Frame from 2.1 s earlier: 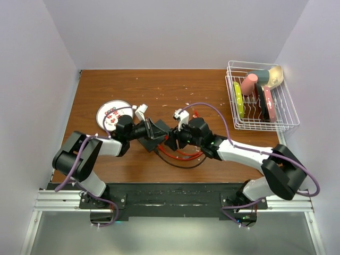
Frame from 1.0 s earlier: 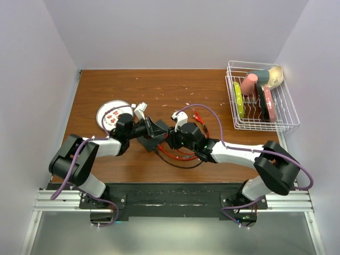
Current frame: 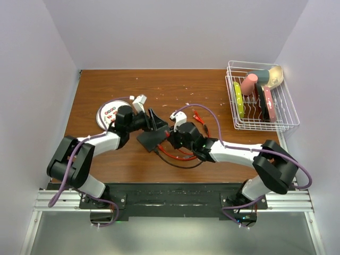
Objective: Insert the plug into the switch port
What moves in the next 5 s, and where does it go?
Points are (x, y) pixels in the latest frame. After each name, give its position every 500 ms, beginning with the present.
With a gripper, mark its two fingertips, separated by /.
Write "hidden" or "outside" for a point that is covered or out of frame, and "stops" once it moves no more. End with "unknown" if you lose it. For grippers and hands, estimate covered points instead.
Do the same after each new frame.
robot's left gripper: (160, 123)/(166, 123) (148, 117)/(155, 117) (151, 122)/(156, 122) (152, 123)/(156, 123) (153, 124)/(156, 123) (153, 124)/(156, 124) (154, 123)/(156, 123) (152, 124)/(156, 124) (146, 116)/(148, 115) (150, 119)/(150, 119) (154, 119)/(154, 119)
robot's right gripper: (169, 138)/(169, 138) (172, 143)/(172, 143) (169, 147)/(169, 147) (169, 147)/(169, 147) (168, 147)/(168, 147) (167, 146)/(167, 146) (167, 145)/(167, 145) (166, 145)/(166, 145) (164, 144)/(164, 144) stops

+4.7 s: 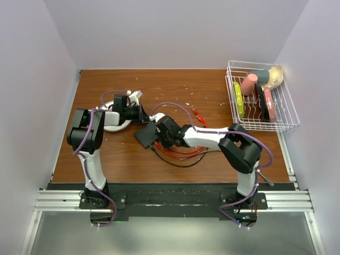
robot's left gripper: (152, 120)/(152, 120) (154, 120)/(154, 120) (154, 121)/(154, 121) (154, 121)/(154, 121) (154, 121)/(154, 121) (154, 120)/(154, 120) (149, 124)/(150, 124) (137, 126)/(147, 124) (134, 119)/(146, 118) (134, 124)/(147, 123) (134, 126)/(147, 124)
robot's right gripper: (164, 143)/(164, 143) (164, 143)/(164, 143) (163, 142)/(163, 142) (163, 142)/(163, 142) (162, 142)/(162, 142) (162, 141)/(162, 141) (163, 137)/(171, 134) (171, 131)/(188, 127) (197, 141)/(215, 144) (213, 142)/(226, 149) (211, 144)/(222, 151)

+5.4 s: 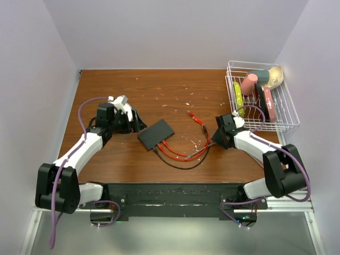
grey ethernet cable: (235, 146) (226, 134) (225, 133) (209, 143) (186, 157) (180, 159) (180, 158) (182, 156) (193, 147) (194, 149) (194, 162)
robot's left gripper: (132, 127)/(146, 126) (130, 127)/(144, 126) (130, 127)/(144, 126) (131, 127)/(145, 126) (132, 127)/(145, 126) (132, 127)/(146, 126) (132, 127)/(146, 126) (132, 128)/(146, 126) (132, 128)/(146, 126) (133, 124)/(147, 124) (141, 122)/(150, 125)
robot's right gripper: (215, 141)/(220, 144) (216, 141)/(216, 141) (224, 132)/(224, 132) (194, 140)/(194, 140) (182, 156)/(182, 156) (173, 141)/(189, 135) (181, 129)/(195, 129) (186, 129)/(188, 129) (182, 121)/(182, 121) (175, 129)/(175, 129) (173, 143)/(173, 143)

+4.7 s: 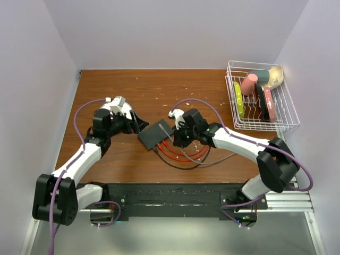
grey ethernet cable: (196, 162) (192, 162) (188, 161) (186, 158) (184, 154) (183, 153) (183, 155) (189, 157) (193, 163) (194, 166) (194, 166)
robot's left gripper: (135, 122)/(148, 123) (144, 122)/(152, 125) (150, 123)/(154, 125) (155, 125)/(156, 126) (155, 119)/(155, 120) (152, 116)/(153, 116) (152, 116)/(153, 116) (142, 109)/(152, 115) (148, 121)/(153, 135) (154, 135)/(153, 150) (160, 141)/(158, 151)
robot's right gripper: (175, 143)/(175, 143) (171, 143)/(171, 143) (168, 146)/(168, 146) (168, 148)/(168, 148) (159, 138)/(170, 128) (149, 133)/(159, 125) (152, 123)/(152, 122) (163, 128)/(163, 128) (162, 140)/(162, 140) (160, 150)/(160, 150) (160, 149)/(160, 148)

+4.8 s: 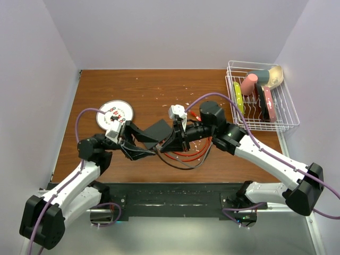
grey ethernet cable: (194, 166) (194, 166) (197, 156) (194, 137) (193, 142) (193, 141) (193, 140) (193, 140) (192, 142) (200, 150) (205, 156)
robot's left gripper: (158, 140)/(156, 152) (164, 142)/(164, 142) (165, 133)/(165, 133) (161, 110)/(161, 110) (161, 113)/(162, 113) (162, 113)/(162, 113) (162, 113)/(162, 113) (162, 113)/(162, 113) (161, 113)/(163, 113) (135, 108)/(148, 106) (144, 118)/(155, 118)
robot's right gripper: (160, 149)/(160, 149) (161, 147)/(161, 147) (163, 142)/(169, 124) (160, 127)/(174, 113) (162, 121)/(172, 113) (162, 121)/(168, 115) (162, 121)/(166, 117) (163, 122)/(165, 119) (164, 122)/(164, 121) (175, 128)/(176, 127) (179, 140)/(180, 139)

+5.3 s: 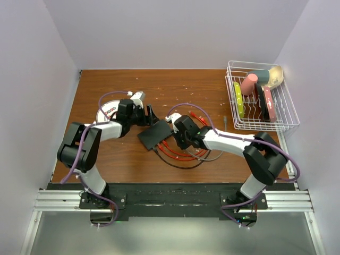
robot's left gripper: (148, 119)/(158, 119) (151, 122)/(160, 123) (152, 125)/(160, 125) (152, 124)/(159, 125) (153, 124)/(160, 125) (153, 123)/(160, 124) (154, 121)/(162, 122) (156, 118)/(163, 120) stops
robot's right gripper: (179, 144)/(180, 144) (178, 146)/(178, 145) (173, 142)/(174, 142) (173, 141)/(174, 140) (174, 140)/(175, 140) (173, 140)/(174, 139) (173, 139)/(174, 138) stops

